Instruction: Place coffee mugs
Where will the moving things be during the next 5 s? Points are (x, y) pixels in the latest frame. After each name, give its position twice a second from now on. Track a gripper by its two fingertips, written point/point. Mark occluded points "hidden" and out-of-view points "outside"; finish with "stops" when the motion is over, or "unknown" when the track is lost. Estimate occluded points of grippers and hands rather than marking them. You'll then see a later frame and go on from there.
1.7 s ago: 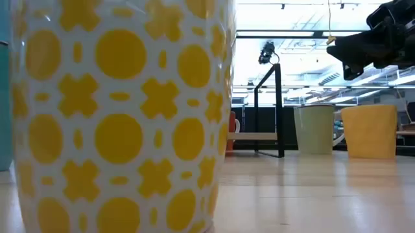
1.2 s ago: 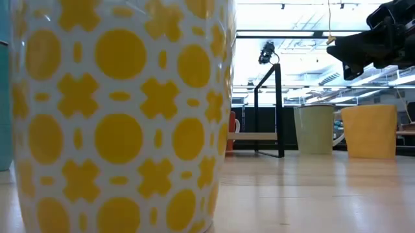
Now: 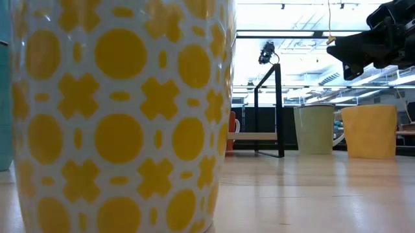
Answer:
robot's left gripper: (116, 52)/(110, 48) (116, 52)/(110, 48) (112, 20)/(107, 15) (112, 19)/(114, 13) (92, 33)/(98, 30) (65, 58)/(73, 57) (66, 73)/(74, 72) (71, 87)/(76, 86) (69, 112)/(73, 111) (70, 113)/(72, 112) (73, 106)/(73, 105)

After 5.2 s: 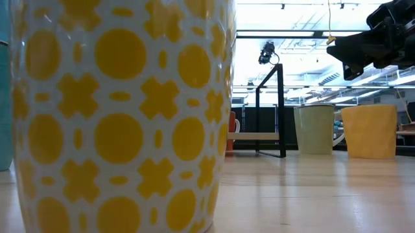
robot's left gripper: (74, 94)/(74, 94) (84, 72)/(84, 72) (98, 36)/(98, 36) (137, 35)/(138, 35) (150, 71)/(150, 71) (150, 85)/(149, 84) (146, 95)/(146, 95) (144, 101)/(144, 101) (146, 102)/(145, 101) (151, 102)/(148, 101) (156, 95)/(153, 94)

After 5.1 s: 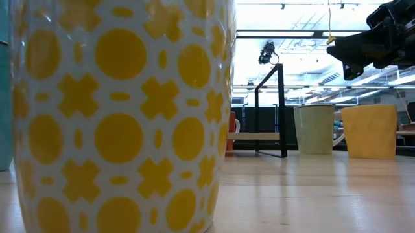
robot's left gripper: (159, 90)/(156, 90) (167, 64)/(167, 62) (180, 54)/(179, 51) (169, 35)/(169, 29) outside outside (47, 19)/(28, 7) (47, 24)/(29, 13) (48, 21)/(29, 9) (46, 32)/(25, 21) (43, 37)/(36, 34)
robot's right gripper: (334, 44)/(327, 51) (329, 42)/(323, 49) (325, 22)/(324, 31) outside/(312, 4) outside/(303, 0) outside stops

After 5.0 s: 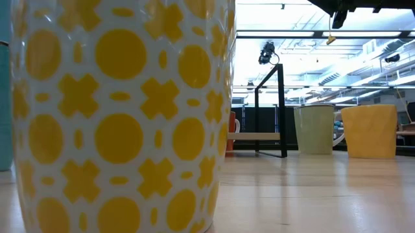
light blue mug: (4, 18) (4, 12) (4, 8) hidden hidden hidden hidden hidden hidden hidden hidden
robot's left gripper: (43, 37)/(36, 34) (48, 16)/(46, 14) outside (171, 13)/(170, 12) (183, 65)/(183, 65) (181, 93)/(181, 92) (181, 105)/(181, 105) (176, 109)/(176, 109) stops

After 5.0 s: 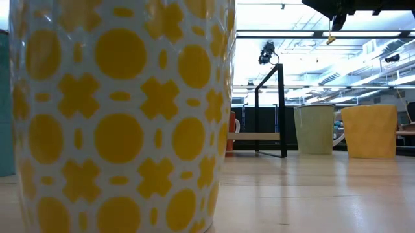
robot's left gripper: (177, 109)/(177, 108) (176, 107)/(176, 105) (175, 77)/(175, 76) (163, 29)/(166, 22) (161, 6)/outside outside outside outside outside outside (22, 38)/(32, 37)
robot's right gripper: outside/(301, 2) outside/(301, 2) outside/(301, 2) outside/(301, 2) outside outside outside stops

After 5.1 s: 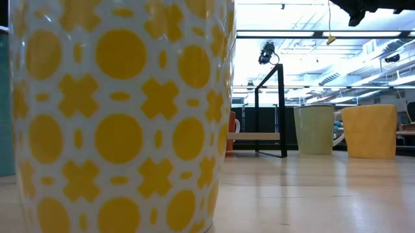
robot's left gripper: (29, 40)/(38, 39) (27, 79)/(33, 84) (45, 86)/(42, 88) (110, 96)/(108, 96) (158, 103)/(155, 103) (165, 105)/(155, 106) (173, 77)/(164, 76) (168, 14)/(163, 7) outside (78, 58)/(75, 50) (88, 64)/(85, 53)
robot's right gripper: outside outside outside outside outside outside outside outside outside (189, 9)/(190, 18) (182, 51)/(183, 58)

